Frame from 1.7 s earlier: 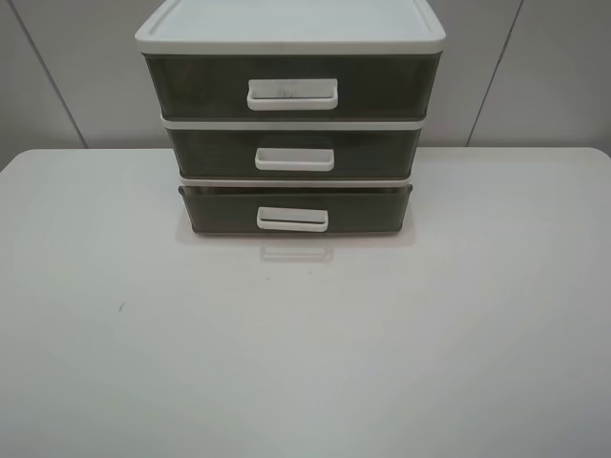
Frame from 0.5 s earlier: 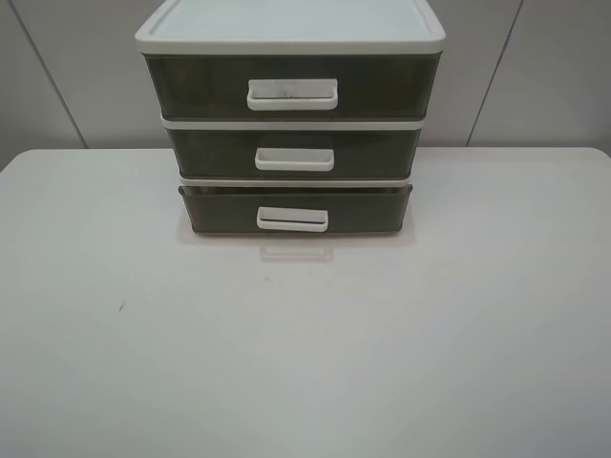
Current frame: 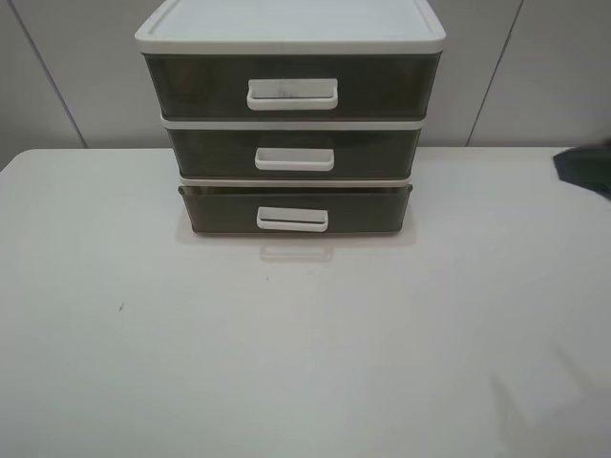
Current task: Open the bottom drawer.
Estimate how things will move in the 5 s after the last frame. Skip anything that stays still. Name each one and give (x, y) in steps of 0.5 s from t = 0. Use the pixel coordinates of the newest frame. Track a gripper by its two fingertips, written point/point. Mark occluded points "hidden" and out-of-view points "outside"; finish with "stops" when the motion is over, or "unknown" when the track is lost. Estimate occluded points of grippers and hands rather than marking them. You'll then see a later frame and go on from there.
black robot gripper: outside outside (345, 301)/(350, 200) (324, 291)/(330, 196) (303, 281)/(309, 191) (293, 274)/(299, 189) (295, 271)/(303, 192) (297, 274)/(304, 199) (297, 273)/(305, 204) (301, 249)/(304, 217) (303, 236)/(304, 226)

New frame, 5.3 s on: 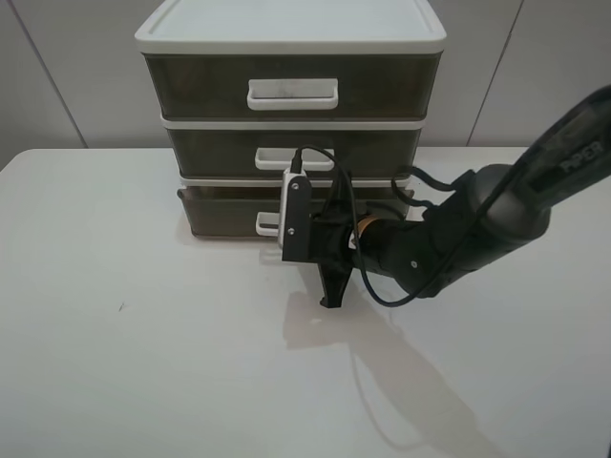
translucent brown drawer with white handle: (295, 206) (293, 219) (291, 227) (290, 237) (289, 239) stops
black robot gripper: (303, 237)/(304, 227) (299, 257)/(300, 247) (295, 273)/(295, 262) (296, 294)/(298, 277) (294, 312)/(300, 266) (292, 329)/(301, 255) (308, 305)/(331, 225) (335, 250)/(377, 188) outside outside outside

